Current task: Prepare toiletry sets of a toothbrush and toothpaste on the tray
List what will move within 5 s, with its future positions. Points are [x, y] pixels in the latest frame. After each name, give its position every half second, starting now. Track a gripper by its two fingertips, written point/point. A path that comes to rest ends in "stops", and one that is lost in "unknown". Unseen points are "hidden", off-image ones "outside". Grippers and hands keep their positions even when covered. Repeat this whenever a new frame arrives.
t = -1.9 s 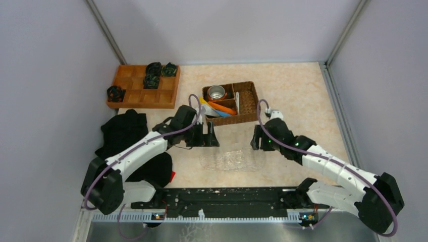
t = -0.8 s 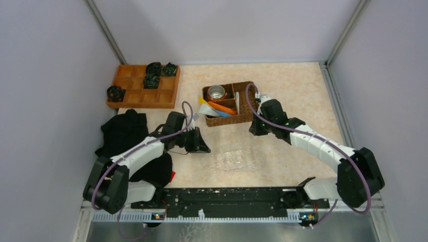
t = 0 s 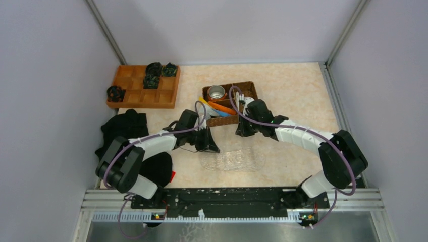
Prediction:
left gripper: [220, 152]/[219, 150] [221, 151]/[219, 148] [220, 150]/[219, 147] [220, 149]/[219, 145] [216, 124]/[214, 117] [208, 120]/[205, 114] [203, 126]/[201, 122] [203, 131]/[200, 126] stops
right gripper: [237, 136]/[235, 133] [241, 144]/[239, 141] [246, 142]/[244, 139] [252, 140]/[249, 137] [251, 129]/[248, 123] [233, 113]/[231, 106] [217, 102]/[214, 95] [223, 94]/[220, 88] [227, 94]/[223, 89] stops

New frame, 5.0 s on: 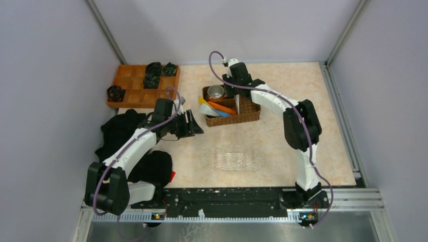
steel cup: [216, 93] [216, 93] [215, 93] [215, 93] [214, 91] [229, 85] [260, 123] [259, 148] [256, 155] stops
right gripper: [227, 96]/[224, 91] [224, 93]/[221, 89] [224, 93]/[220, 90] [224, 93]/[220, 91] [224, 91]/[220, 89] [238, 86]/[235, 85] [269, 123]/[266, 121] [269, 145]/[266, 143] [266, 153]/[263, 150] stops

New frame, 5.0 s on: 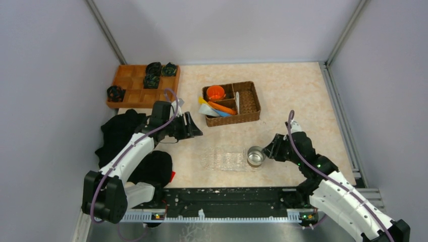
orange mug: [216, 94] [216, 94] [216, 94] [216, 94] [217, 94] [217, 93] [218, 89] [222, 82] [233, 94] [218, 112] [203, 129]
left gripper: [203, 135]/[201, 131] [205, 124]/[202, 120] [204, 130]/[201, 126] [203, 131]/[201, 127] [203, 132]/[201, 128] [203, 133]/[201, 129] [203, 133]/[201, 129] [203, 134]/[201, 130] [203, 134]/[200, 130] [197, 130]/[194, 126] [187, 133]/[185, 129]
right gripper: [267, 156]/[261, 150] [265, 131]/[259, 123] [236, 94]/[232, 87] [228, 92]/[224, 88] [226, 93]/[222, 90] [226, 92]/[223, 90] [227, 86]/[224, 84] [231, 79]/[228, 77] [243, 89]/[239, 87] [227, 106]/[223, 104] [211, 123]/[207, 121]

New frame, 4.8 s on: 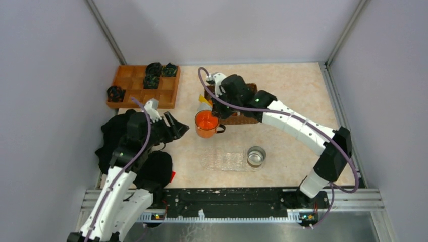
orange mug: [207, 124] [197, 135] [191, 137] [190, 135] [190, 135] [191, 133] [193, 127] [195, 128] [195, 141] [200, 151] [203, 154]
left gripper: [189, 129]/[187, 125] [185, 138]/[183, 134] [184, 143]/[182, 138] [185, 143]/[183, 139] [184, 140]/[184, 136] [182, 135]/[186, 132] [182, 129]/[186, 126] [183, 130]/[186, 128] [183, 141]/[187, 139] [190, 147]/[193, 145] [193, 150]/[196, 148]
right gripper: [216, 117]/[212, 116] [206, 130]/[202, 128] [200, 133]/[196, 131] [201, 129]/[196, 124] [223, 134]/[217, 124] [255, 144]/[246, 131] [258, 147]/[249, 135] [263, 151]/[253, 137] [267, 154]/[257, 139] [270, 156]/[260, 141] [270, 156]/[260, 142]

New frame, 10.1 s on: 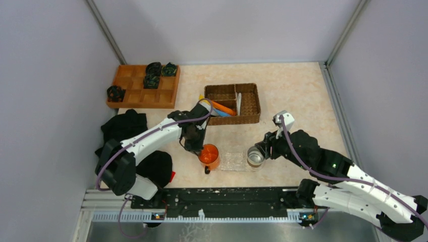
left gripper: [199, 156]/[202, 154] [200, 154]/[203, 152] [205, 149]/[206, 144] [213, 139]/[212, 128] [209, 129]/[206, 121] [206, 133]/[201, 126] [202, 135]/[198, 128] stops
right gripper: [265, 158]/[255, 144] [265, 158]/[255, 144] [262, 157]/[252, 143] [255, 153]/[247, 141] [246, 131]/[241, 121] [226, 116]/[220, 105] [216, 113]/[210, 104] [215, 113]/[208, 105] [233, 101]/[227, 97] [243, 101]/[237, 100] [242, 106]/[238, 105]

